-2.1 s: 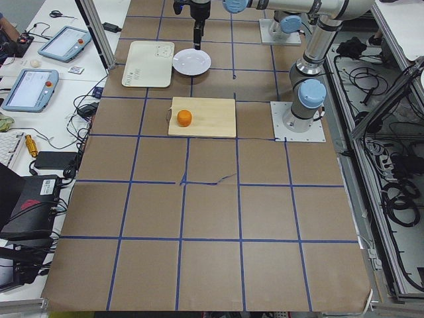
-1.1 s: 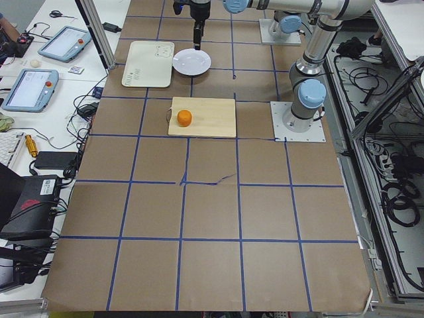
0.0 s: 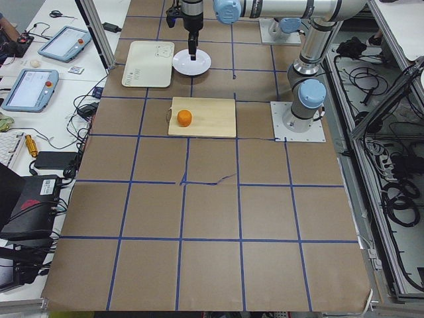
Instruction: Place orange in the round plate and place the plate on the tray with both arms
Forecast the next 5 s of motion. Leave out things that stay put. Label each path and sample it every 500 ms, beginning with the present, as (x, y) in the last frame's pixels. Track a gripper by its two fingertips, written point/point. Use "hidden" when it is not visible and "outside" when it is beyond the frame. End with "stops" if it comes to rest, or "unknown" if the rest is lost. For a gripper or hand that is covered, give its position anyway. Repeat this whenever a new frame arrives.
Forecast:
orange: (184, 118) (184, 118) (184, 118) (184, 118) (185, 119) (181, 103) (176, 84) (176, 71) (184, 67) (191, 63) (194, 61)
right gripper: (193, 60)/(193, 54) (179, 82)/(180, 75) (179, 102)/(180, 94) (181, 123)/(182, 113) (185, 124)/(185, 115) (183, 108)/(183, 99) (179, 89)/(179, 81) (180, 76)/(180, 68) (187, 71)/(187, 63) (195, 66)/(195, 59) (192, 59)/(192, 52)

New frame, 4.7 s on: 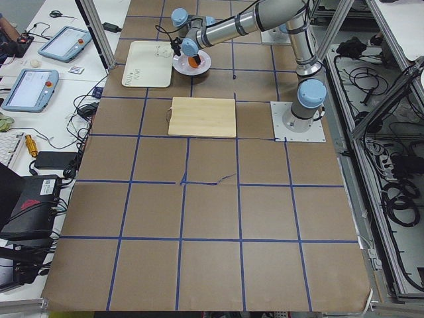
orange: (194, 61) (194, 60) (194, 60) (194, 60) (194, 60) (194, 60) (194, 60) (194, 60) (194, 60) (186, 55) (179, 49)
white round plate: (191, 62) (191, 62) (191, 62) (191, 62) (191, 62) (191, 62) (191, 62) (191, 62) (191, 62) (183, 56) (175, 50)
right gripper: (198, 64)/(197, 57) (188, 55)/(188, 49) (192, 49)/(192, 43) (193, 43)/(193, 37) stops
left gripper: outside outside outside outside outside (195, 50)/(198, 47) (195, 52)/(198, 49) (196, 52)/(197, 50) (196, 53)/(197, 51) (189, 47)/(190, 45) (182, 41)/(183, 39)

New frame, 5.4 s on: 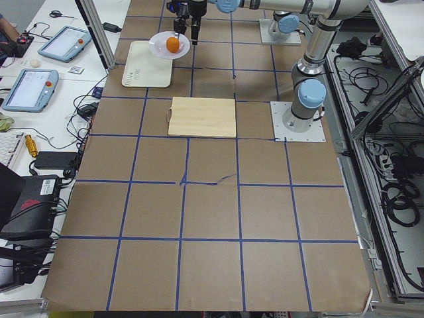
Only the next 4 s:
orange: (173, 44) (165, 49) (156, 54) (148, 59) (150, 56) (152, 52) stops
white round plate: (169, 45) (162, 49) (155, 52) (148, 56) stops
left gripper: (177, 37)/(178, 35) (169, 41)/(171, 39) (162, 45)/(163, 42) (155, 48)/(156, 46) (155, 36)/(157, 33) (155, 24)/(158, 21) outside outside outside

